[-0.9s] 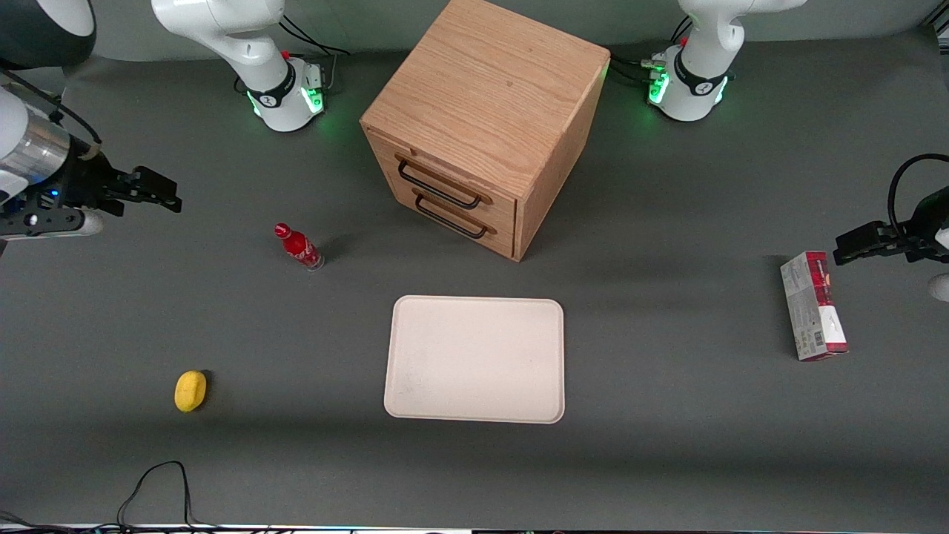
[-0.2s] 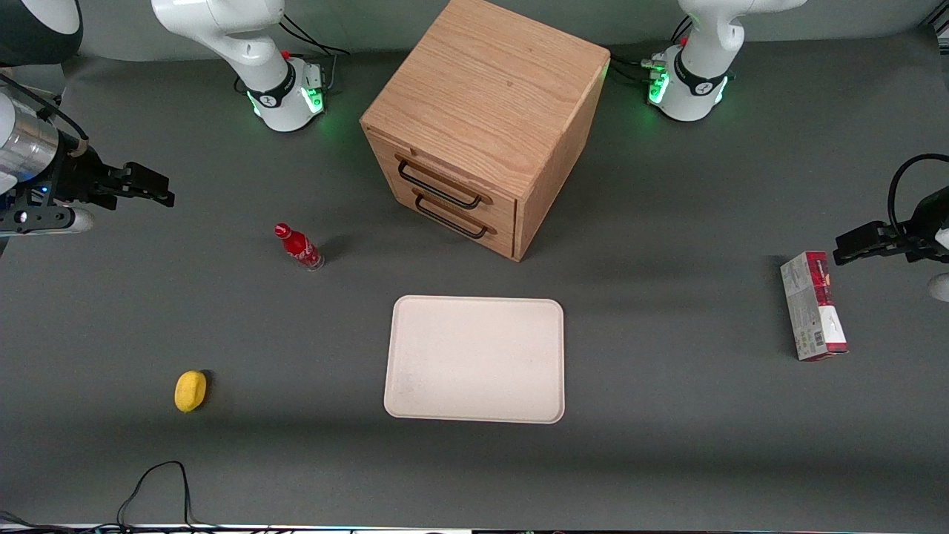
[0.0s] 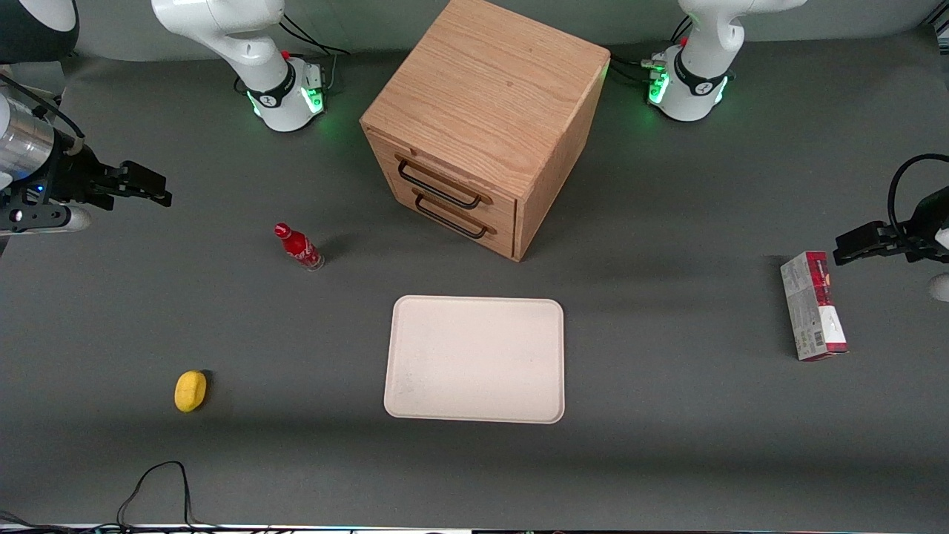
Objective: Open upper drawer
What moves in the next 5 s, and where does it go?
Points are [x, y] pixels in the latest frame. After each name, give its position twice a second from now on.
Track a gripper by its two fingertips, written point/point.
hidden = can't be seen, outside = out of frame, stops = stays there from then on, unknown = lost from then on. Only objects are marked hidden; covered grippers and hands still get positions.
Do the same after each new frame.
wooden upper drawer with black handle: [474, 133] [474, 133] [474, 133] [474, 133] [474, 133] [474, 133] [474, 133] [474, 133] [473, 135] [467, 146] [457, 163]
gripper: [115, 205]/[168, 201] [120, 217]/[174, 211] [225, 258]/[278, 239] [319, 266]/[365, 235] [381, 246]/[409, 202] [413, 231]/[434, 187] [420, 227]/[439, 184] [422, 231]/[442, 190] [423, 236]/[443, 195] [411, 251]/[433, 210] [392, 269]/[415, 228]

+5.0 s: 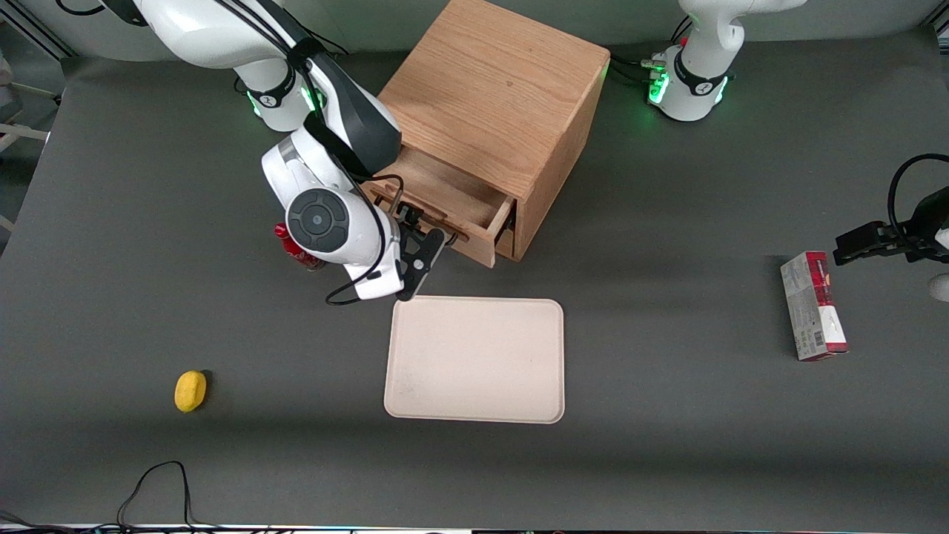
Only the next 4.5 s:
wooden upper drawer with black handle: [457, 163] [447, 179] [438, 194] [426, 212] [415, 232] [409, 239] stops
gripper: [392, 269]/[415, 228] [382, 287]/[406, 246] [367, 306]/[393, 264] [352, 325]/[380, 284] [336, 349]/[367, 310] [328, 357]/[359, 318] [324, 357]/[356, 318] [306, 344]/[340, 302] [274, 295]/[309, 251] [165, 225]/[215, 202]

